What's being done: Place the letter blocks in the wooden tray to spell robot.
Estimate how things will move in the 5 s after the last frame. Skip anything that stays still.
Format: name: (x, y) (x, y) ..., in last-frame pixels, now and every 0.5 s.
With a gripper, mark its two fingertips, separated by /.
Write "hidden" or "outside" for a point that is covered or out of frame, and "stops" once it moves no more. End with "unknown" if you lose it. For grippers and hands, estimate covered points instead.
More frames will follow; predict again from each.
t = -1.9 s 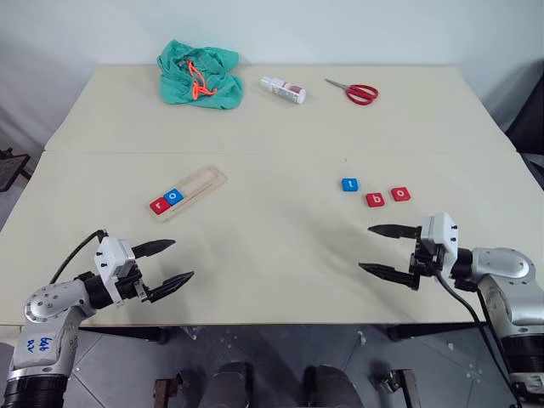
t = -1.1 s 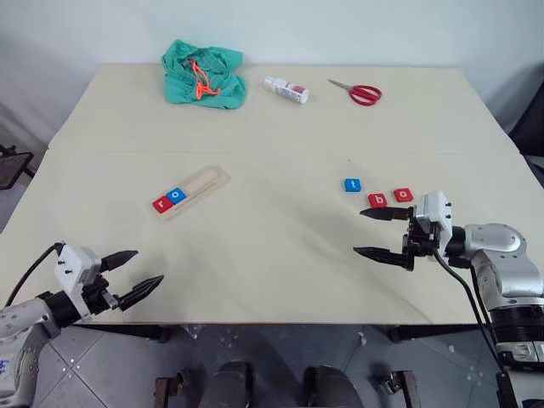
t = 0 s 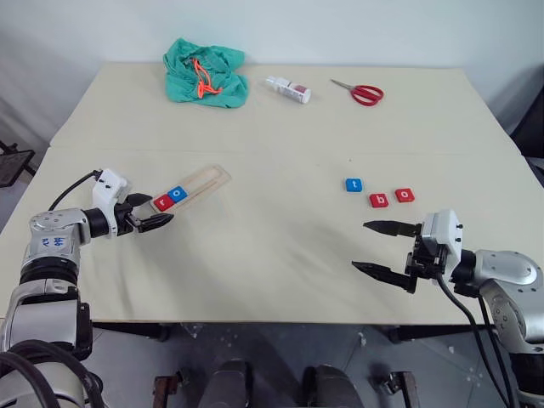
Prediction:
wooden tray: (191, 190) (192, 190) (257, 222) (294, 246) (313, 262) (315, 266) (315, 265) (315, 264) (314, 264) (311, 264) (309, 264)
red letter r block: (164, 202) (165, 201) (222, 224) (258, 244) (277, 256) (280, 259) (280, 259) (279, 258) (279, 258) (276, 259) (274, 259)
blue letter o block: (178, 194) (178, 194) (239, 220) (276, 243) (295, 257) (298, 261) (297, 260) (297, 260) (297, 260) (294, 260) (292, 260)
left gripper: (153, 197)/(174, 215) (155, 197)/(175, 215) (216, 214)/(225, 241) (253, 232)/(260, 262) (273, 243)/(278, 276) (272, 241)/(277, 278) (254, 235)/(259, 274) (236, 229)/(240, 269) (236, 229)/(238, 271) (245, 240)/(246, 285) (246, 246)/(248, 293)
right gripper: (363, 224)/(351, 262) (364, 223)/(352, 261) (364, 235)/(360, 278) (370, 238)/(366, 279) (374, 238)/(368, 279) (382, 236)/(371, 271) (401, 233)/(378, 255) (420, 229)/(385, 239) (420, 216)/(383, 224) (393, 199)/(359, 206) (381, 196)/(351, 202)

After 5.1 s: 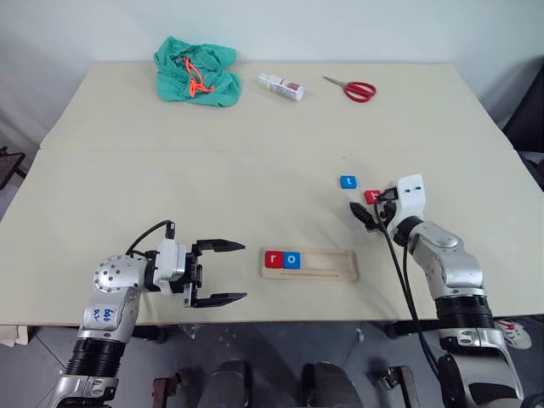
red letter b block: (373, 197) (374, 198) (379, 214) (378, 244) (378, 262) (379, 262) (379, 262) (367, 246) (338, 241) (314, 260) (310, 259)
left gripper: (246, 247)/(247, 294) (243, 246)/(243, 292) (241, 243)/(240, 289) (240, 240)/(239, 286) (238, 241)/(237, 286) (232, 245)/(230, 290) (227, 247)/(225, 294) (228, 245)/(227, 292) (233, 241)/(233, 286) (231, 247)/(230, 293) (232, 247)/(231, 294)
right gripper: (379, 196)/(350, 202) (381, 196)/(361, 199) (388, 211)/(366, 212) (389, 238)/(360, 238) (391, 250)/(358, 252) (381, 247)/(366, 267) (373, 247)/(372, 277) (366, 237)/(362, 254) (337, 232)/(332, 250) (313, 251)/(310, 269) (308, 250)/(305, 269)

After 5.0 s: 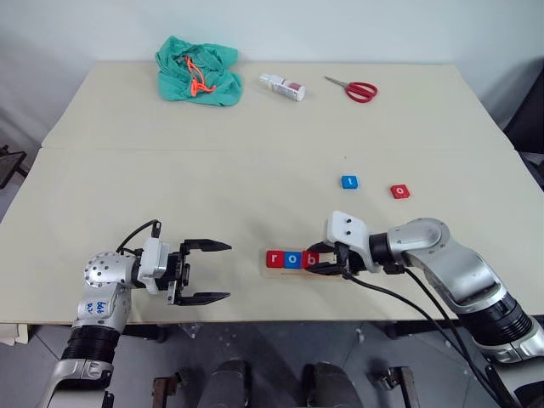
left gripper: (232, 247)/(231, 294) (233, 248)/(231, 295) (238, 244)/(237, 290) (240, 247)/(239, 294) (241, 249)/(240, 296) (241, 248)/(240, 296) (240, 245)/(238, 293) (237, 238)/(236, 283) (236, 236)/(236, 280) (235, 235)/(235, 279) (235, 246)/(233, 292)
right gripper: (308, 250)/(305, 269) (308, 241)/(303, 277) (327, 260)/(326, 275) (319, 261)/(318, 269) (314, 258)/(313, 261) (314, 248)/(313, 252) (347, 235)/(341, 240) (423, 222)/(390, 232) (436, 219)/(400, 227) (445, 210)/(406, 215) (418, 187)/(385, 192)

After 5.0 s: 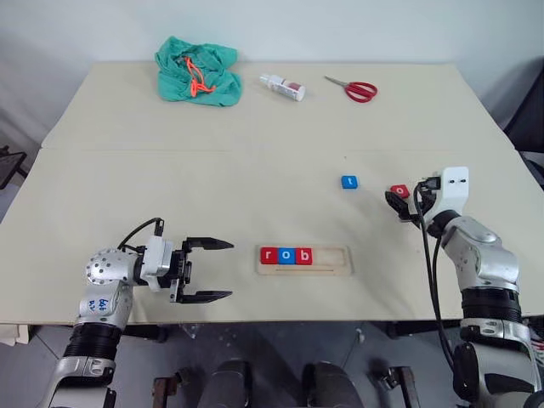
red letter o block: (400, 191) (392, 189) (388, 205) (375, 244) (371, 257) (371, 256) (367, 250) (364, 244) (330, 253) (319, 256) (321, 257)
right gripper: (418, 187)/(385, 192) (402, 185)/(377, 188) (397, 202)/(377, 203) (385, 239)/(361, 240) (388, 247)/(355, 251) (379, 237)/(355, 259) (371, 236)/(356, 256) (364, 235)/(358, 253) (329, 243)/(325, 263) (317, 246)/(315, 267) (318, 234)/(313, 266)

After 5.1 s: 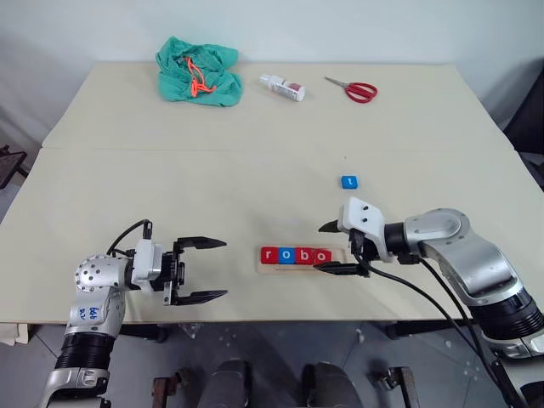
blue letter t block: (349, 182) (350, 182) (350, 182) (350, 182) (349, 182) (350, 182) (348, 182) (345, 181) (342, 181) (343, 183) (356, 202)
right gripper: (318, 230)/(313, 266) (323, 240)/(320, 266) (329, 249)/(327, 264) (335, 258)/(335, 261) (334, 255)/(333, 259) (338, 245)/(336, 250) (395, 219)/(376, 229) (373, 196)/(350, 203) (354, 177)/(329, 181) (350, 179)/(330, 182) (364, 199)/(344, 200)

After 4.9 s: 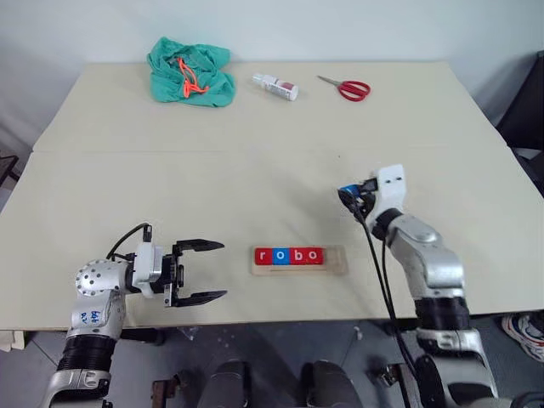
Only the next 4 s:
blue letter t block: (350, 192) (373, 237) (366, 254) (369, 256) (370, 256) (368, 253) (357, 245) (343, 251) (337, 254)
right gripper: (358, 189)/(338, 190) (383, 232)/(361, 233) (383, 243)/(357, 246) (397, 235)/(366, 253) (380, 240)/(365, 268) (368, 244)/(361, 262) (356, 235)/(352, 254) (340, 241)/(338, 260) (334, 244)/(332, 263)

